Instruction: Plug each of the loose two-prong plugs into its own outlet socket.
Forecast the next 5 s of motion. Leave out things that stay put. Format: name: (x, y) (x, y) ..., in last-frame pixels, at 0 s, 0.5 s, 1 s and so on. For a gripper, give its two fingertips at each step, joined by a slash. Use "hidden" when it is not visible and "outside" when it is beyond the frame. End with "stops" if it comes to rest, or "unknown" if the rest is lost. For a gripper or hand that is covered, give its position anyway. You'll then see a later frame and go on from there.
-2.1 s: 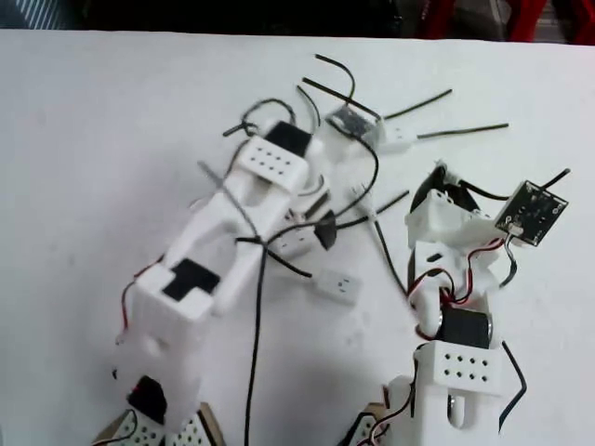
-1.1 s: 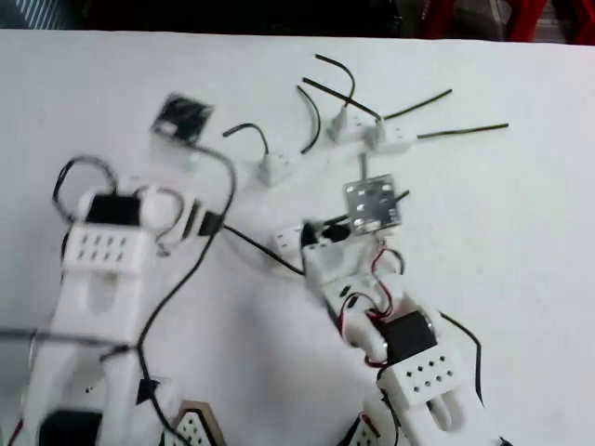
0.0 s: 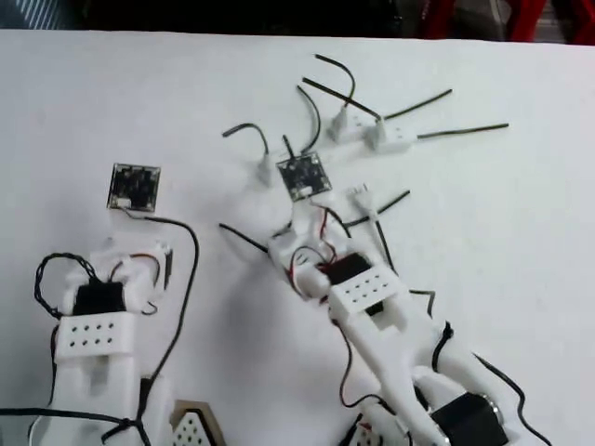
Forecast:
white two-prong plug with black cord: (283, 242) (283, 240) (281, 244) (277, 229) (272, 210) (269, 191) stops
white outlet socket with black cord: (297, 242) (297, 242) (297, 245) (293, 231) (288, 213) (284, 196) stops
white two-prong plug with black cord: (366, 203) (366, 203) (369, 203) (365, 191) (359, 176) (355, 162) (354, 162) (357, 164) (383, 189) (420, 242) (409, 261)
right gripper: (276, 246)/(291, 238) (276, 244)/(291, 235) (275, 249)/(289, 240) (271, 234)/(285, 225) (267, 215)/(281, 206) (264, 199)/(284, 189) (316, 197)/(339, 191) (358, 200)/(379, 197) (381, 197)/(400, 195) (416, 232)/(435, 232) (402, 232)/(423, 231)

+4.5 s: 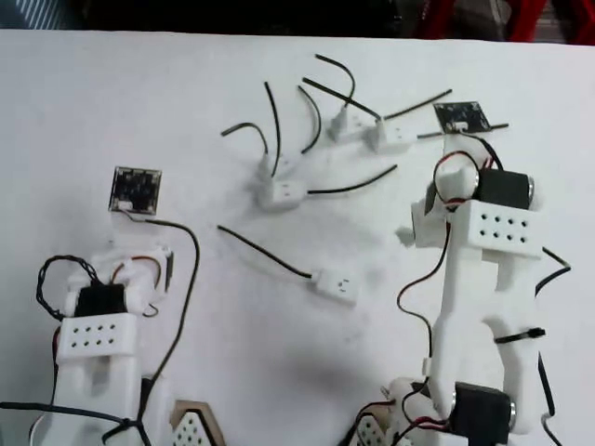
white two-prong plug with black cord: (420, 242) (409, 261) (400, 276) (399, 273) (391, 260) (377, 231) (401, 241) (410, 267) (410, 267) (410, 267) (421, 276)
left gripper: (166, 274)/(135, 267) (166, 274)/(135, 267) (166, 274)/(135, 267) (166, 274)/(135, 267) (168, 275)/(137, 266) (172, 290)/(139, 277) stops
right gripper: (416, 232)/(435, 232) (402, 232)/(423, 231) (390, 237)/(412, 235) (388, 261)/(408, 258) (382, 260)/(400, 257) (371, 225)/(384, 232) (394, 232)/(407, 242) (408, 253)/(426, 257) (416, 284)/(416, 257) (405, 299)/(397, 270) (413, 300)/(409, 275)

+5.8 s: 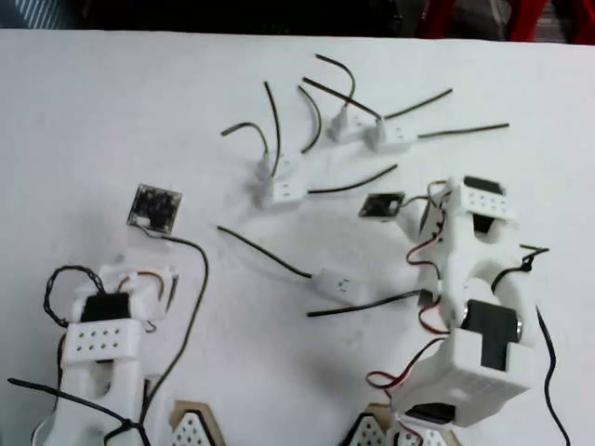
white two-prong plug with black cord: (439, 292) (439, 300) (438, 315) (436, 330) (436, 330) (436, 333) (445, 332) (475, 308) (448, 285) (438, 281) (436, 281)
white outlet socket with black cord: (335, 285) (335, 285) (335, 285) (335, 285) (335, 285) (335, 285) (337, 281) (341, 274) stops
right gripper: (426, 301)/(428, 283) (426, 306)/(430, 287) (432, 305)/(436, 283) (437, 306)/(441, 280) (434, 334)/(443, 307) (432, 346)/(443, 324) (440, 341)/(451, 325) (469, 315)/(481, 301) (441, 290)/(456, 280) (431, 287)/(448, 278) (429, 289)/(450, 279)

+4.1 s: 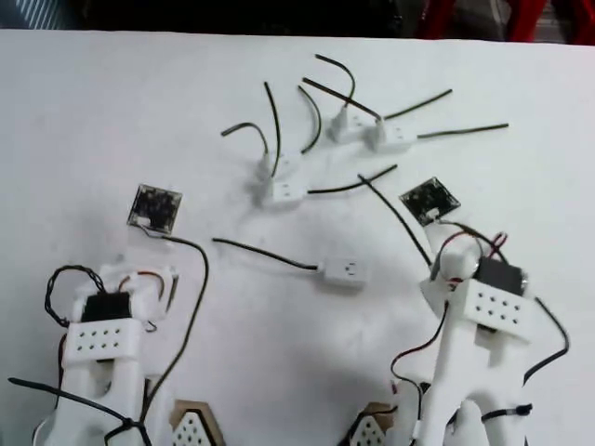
white two-prong plug with black cord: (440, 281) (438, 281) (436, 282) (434, 280) (440, 282) (443, 285) (443, 289) (439, 291) (433, 265) (355, 250) (284, 244)
left gripper: (172, 292)/(139, 279) (172, 292)/(139, 279) (172, 292)/(139, 279) (172, 292)/(139, 279) (172, 292)/(139, 279) (172, 292)/(139, 279) (172, 292)/(139, 279) (172, 292)/(139, 279) (172, 288)/(139, 275) (180, 259)/(147, 247) (217, 224)/(179, 213)
right gripper: (432, 285)/(447, 277) (430, 288)/(449, 278) (429, 290)/(450, 280) (423, 292)/(446, 279) (430, 292)/(452, 280) (435, 294)/(454, 282) (435, 295)/(452, 284) (432, 296)/(448, 286) (425, 268)/(441, 261) (345, 250)/(363, 244) (272, 242)/(291, 236)

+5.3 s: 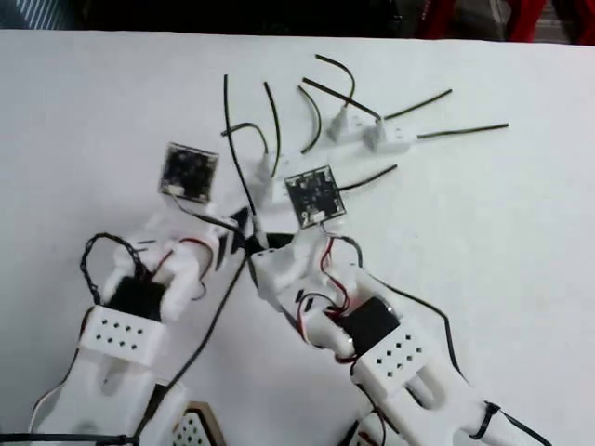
white two-prong plug with black cord: (262, 241) (271, 247) (259, 266) (283, 240) (255, 245) (266, 240) (330, 214) (438, 174) (469, 172) (471, 172) (466, 173)
white outlet socket with black cord: (342, 272) (342, 272) (342, 272) (342, 272) (342, 272) (342, 272) (342, 272) (342, 272) (342, 272) (341, 271) (328, 264)
left gripper: (247, 207)/(206, 197) (271, 207)/(224, 192) (247, 199)/(202, 186) (238, 203)/(191, 187) (249, 204)/(203, 188) (243, 208)/(199, 192) (253, 224)/(216, 203) (291, 256)/(270, 224) (324, 287)/(311, 251) (339, 296)/(328, 257) (333, 279)/(322, 251)
right gripper: (250, 239)/(268, 234) (258, 244)/(277, 240) (246, 261)/(261, 255) (268, 228)/(282, 225) (243, 246)/(260, 241) (254, 242)/(271, 240) (318, 212)/(335, 216) (428, 169)/(443, 177) (462, 167)/(476, 178) (464, 167)/(478, 178) (458, 168)/(472, 179)

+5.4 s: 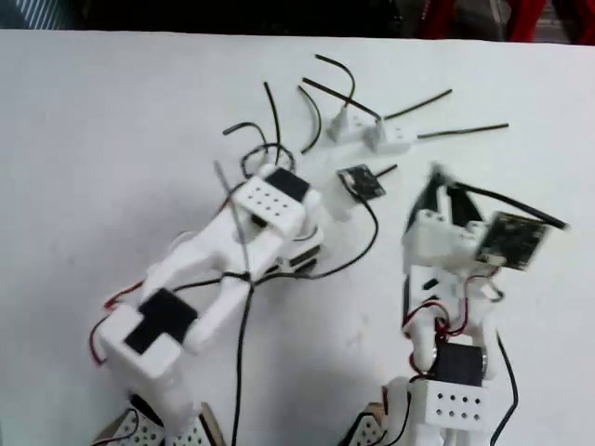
white two-prong plug with black cord: (443, 177) (426, 181) (408, 185) stops
white outlet socket with black cord: (296, 256) (294, 253) (292, 251) (293, 248) (288, 232) (294, 241) (295, 253) (293, 248) (297, 243) stops
left gripper: (305, 270)/(291, 242) (304, 274)/(288, 243) (303, 278)/(284, 243) (313, 269)/(294, 236) (292, 242)/(277, 218) (301, 255)/(286, 229) (309, 272)/(291, 241) (306, 265)/(287, 234) (309, 260)/(291, 226) (307, 257)/(290, 224) (316, 253)/(292, 223)
right gripper: (435, 173)/(450, 182) (418, 177)/(433, 187) (401, 181)/(416, 191) stops

